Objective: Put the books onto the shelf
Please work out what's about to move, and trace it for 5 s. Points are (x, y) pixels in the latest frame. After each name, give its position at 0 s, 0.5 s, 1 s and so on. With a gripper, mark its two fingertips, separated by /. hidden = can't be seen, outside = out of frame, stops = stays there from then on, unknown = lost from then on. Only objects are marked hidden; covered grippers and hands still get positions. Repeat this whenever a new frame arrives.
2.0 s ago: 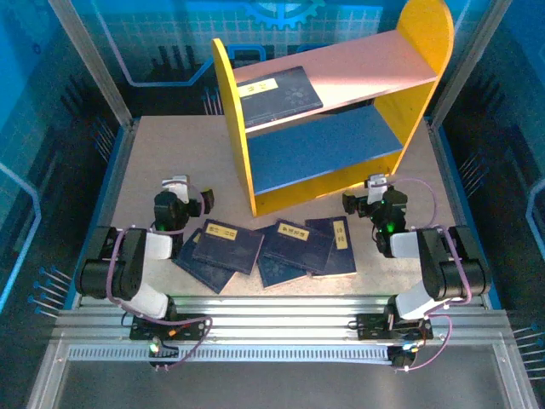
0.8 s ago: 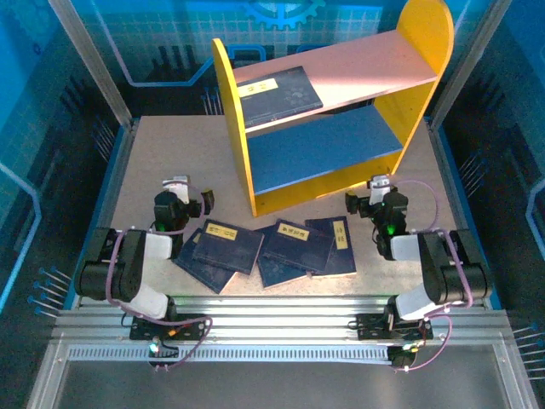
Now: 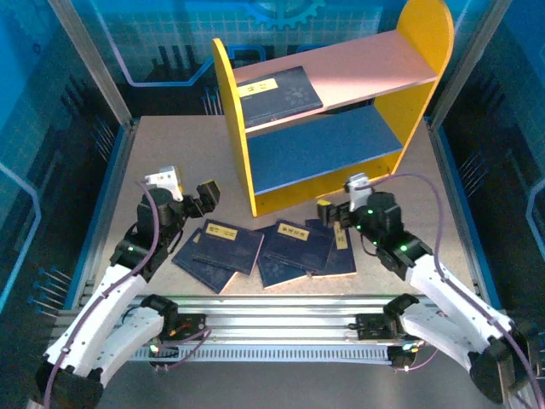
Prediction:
robot's left gripper: (182, 188)/(212, 182) (196, 228)/(224, 218) (248, 255)/(278, 251) (268, 262)/(296, 257) (269, 263)/(297, 259) (271, 264)/(299, 260) (271, 264)/(300, 260) (277, 251)/(306, 249) (280, 245)/(309, 243) (272, 250)/(301, 249) (282, 251)/(309, 249)
robot's right gripper: (322, 200)/(351, 189) (297, 223)/(316, 213) (306, 231)/(323, 226) (312, 241)/(325, 238) (318, 236)/(331, 235) (310, 241)/(320, 240) (313, 245)/(321, 244) (321, 259)/(329, 258) (320, 242)/(328, 242) stops

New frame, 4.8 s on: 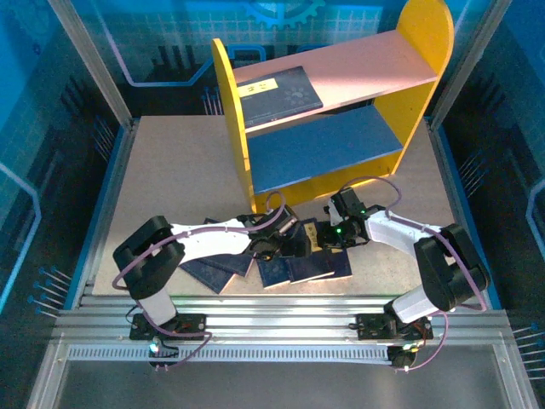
navy book with yellow label: (307, 251) (307, 251) (309, 248) (313, 244) (326, 197) (333, 124) (334, 73) (334, 59) (325, 56) (321, 60) (318, 66)
robot's left gripper: (276, 252)/(305, 251) (284, 250)/(309, 248) (289, 245)/(304, 245) (300, 241)/(301, 241) (317, 212)/(319, 213) (318, 125)/(320, 126) (327, 87)/(329, 88) (322, 74)/(325, 74) (314, 70)/(317, 70) (312, 83)/(315, 84) (304, 81)/(306, 81)
robot's right gripper: (320, 243)/(325, 244) (320, 243)/(324, 244) (320, 243)/(325, 244) (320, 243)/(326, 243) (339, 205)/(348, 206) (350, 172)/(364, 171) (339, 137)/(349, 138) (334, 121)/(338, 123) (330, 127)/(332, 127) (323, 124)/(324, 125) (324, 118)/(324, 118)

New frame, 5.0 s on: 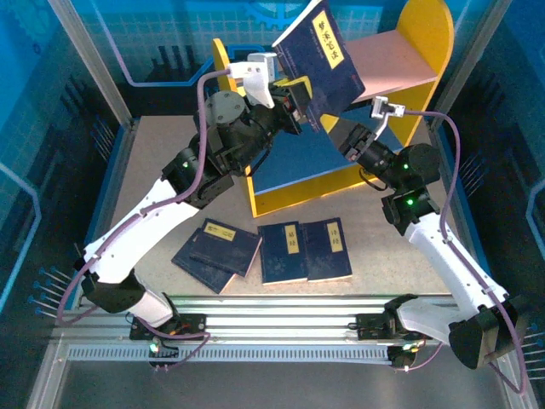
navy book with yellow label: (318, 66) (329, 74) (335, 87) (326, 118) (327, 126) (322, 132) (313, 131) (307, 129) (298, 103) (291, 81) (288, 75)
robot's left gripper: (304, 81)/(306, 81) (291, 89)/(311, 89) (253, 102)/(273, 101) (264, 126)/(281, 131) (266, 126)/(284, 131) (266, 128)/(283, 134) (272, 125)/(278, 129) (277, 124)/(278, 125) (262, 99)/(263, 99) (261, 87)/(262, 87) (260, 80)/(261, 80)
robot's right gripper: (324, 118)/(324, 118) (336, 115)/(336, 115) (357, 134)/(357, 134) (350, 158)/(351, 157) (348, 164)/(348, 164) (346, 168)/(346, 168) (342, 166)/(342, 166) (339, 162)/(339, 161) (347, 144)/(351, 141) (344, 122)/(346, 124) (344, 108)/(345, 110)

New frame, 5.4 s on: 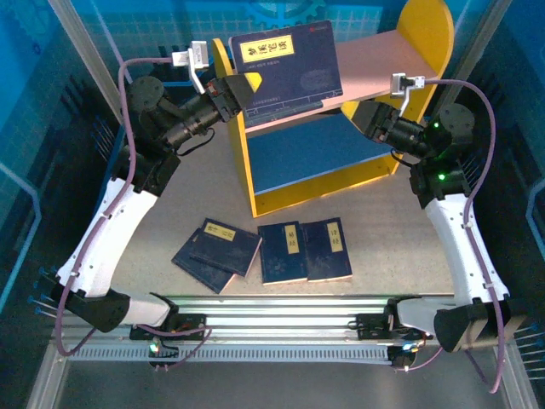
navy book with yellow label: (286, 69) (288, 71) (291, 73) (288, 75) (285, 77) (281, 79) (280, 80) (278, 82) (278, 88) (279, 89) (280, 93)
robot's left gripper: (257, 77)/(258, 76) (265, 83)/(266, 83) (265, 80)/(265, 80) (242, 90)/(249, 87) (183, 110)/(194, 107) (188, 121)/(201, 117) (190, 123)/(203, 119) stops
robot's right gripper: (344, 106)/(345, 109) (340, 98)/(340, 101) (335, 92)/(335, 93) (335, 85)/(335, 85) (331, 86)/(331, 86) (321, 90)/(321, 91) (318, 91)/(318, 92) (315, 94)/(315, 94) (313, 89)/(316, 92) (313, 90)/(319, 92) (318, 97)/(331, 97)

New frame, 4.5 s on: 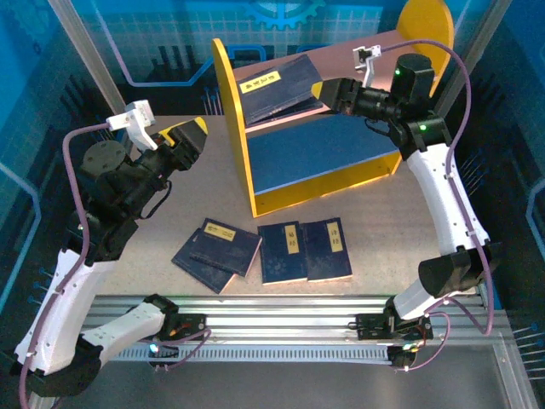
robot's left gripper: (187, 124)/(201, 120) (186, 126)/(201, 121) (187, 127)/(202, 122) (190, 129)/(206, 125) (193, 131)/(210, 127) stops
robot's right gripper: (313, 89)/(319, 92) (318, 97)/(331, 97) (316, 94)/(329, 93) (311, 93)/(325, 92) (311, 92)/(324, 90) (306, 91)/(320, 89) (305, 91)/(319, 88) (304, 90)/(317, 87) (301, 88)/(314, 86) stops

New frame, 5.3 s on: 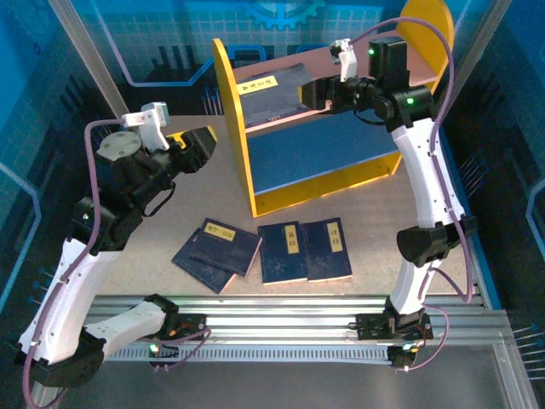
robot's left gripper: (192, 133)/(211, 129) (193, 135)/(211, 131) (194, 138)/(213, 134) (196, 141)/(215, 138) (196, 141)/(215, 138) (196, 141)/(215, 138) (196, 141)/(215, 138) (199, 160)/(218, 157) (216, 221)/(231, 216) (223, 253)/(238, 246) (215, 257)/(231, 249)
robot's right gripper: (299, 93)/(317, 88) (306, 100)/(321, 92) (308, 107)/(323, 94) (309, 111)/(323, 95) (308, 109)/(324, 92) (307, 109)/(323, 92) (306, 108)/(323, 91) (340, 131)/(361, 121) (341, 195)/(359, 194) (295, 234)/(310, 231) (260, 251)/(273, 250)

